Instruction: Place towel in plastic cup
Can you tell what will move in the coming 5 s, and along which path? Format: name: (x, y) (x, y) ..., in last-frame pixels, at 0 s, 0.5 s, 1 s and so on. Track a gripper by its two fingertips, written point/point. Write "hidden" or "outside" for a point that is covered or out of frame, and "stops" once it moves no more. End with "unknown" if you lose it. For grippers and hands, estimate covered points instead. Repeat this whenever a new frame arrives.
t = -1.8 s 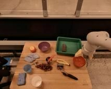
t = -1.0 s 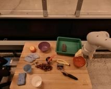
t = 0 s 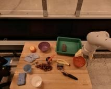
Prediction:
robot's right gripper: (77, 56)/(91, 59) (77, 56)/(90, 58) (67, 53)/(80, 53) (53, 53)/(65, 50) (48, 54)/(60, 50) (47, 53)/(59, 50) (38, 51)/(50, 46) (28, 51)/(40, 45) (26, 53)/(37, 48) (27, 54)/(37, 48) (27, 54)/(37, 48)

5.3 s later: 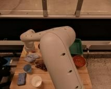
blue-gray towel: (32, 58) (32, 58) (32, 58) (33, 58) (33, 58) (30, 57) (29, 54) (30, 55) (30, 57) (28, 61) (24, 67)
robot's right gripper: (27, 56)/(37, 51) (26, 60)/(36, 55) (27, 63)/(37, 58) (30, 62)/(36, 59) (33, 60)/(34, 60) (31, 59)/(32, 59) (31, 55)/(32, 55) (32, 56)/(33, 56) (33, 58)/(34, 58) (29, 62)/(30, 62) (26, 68)/(26, 67)

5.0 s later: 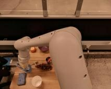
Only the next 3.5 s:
robot's right gripper: (26, 68)/(26, 67) (27, 69)/(28, 69) (28, 69)/(28, 68) (26, 70)/(31, 66) (23, 71)/(33, 63) (23, 71)/(33, 62) (26, 65)/(36, 57) (30, 57)/(40, 51)

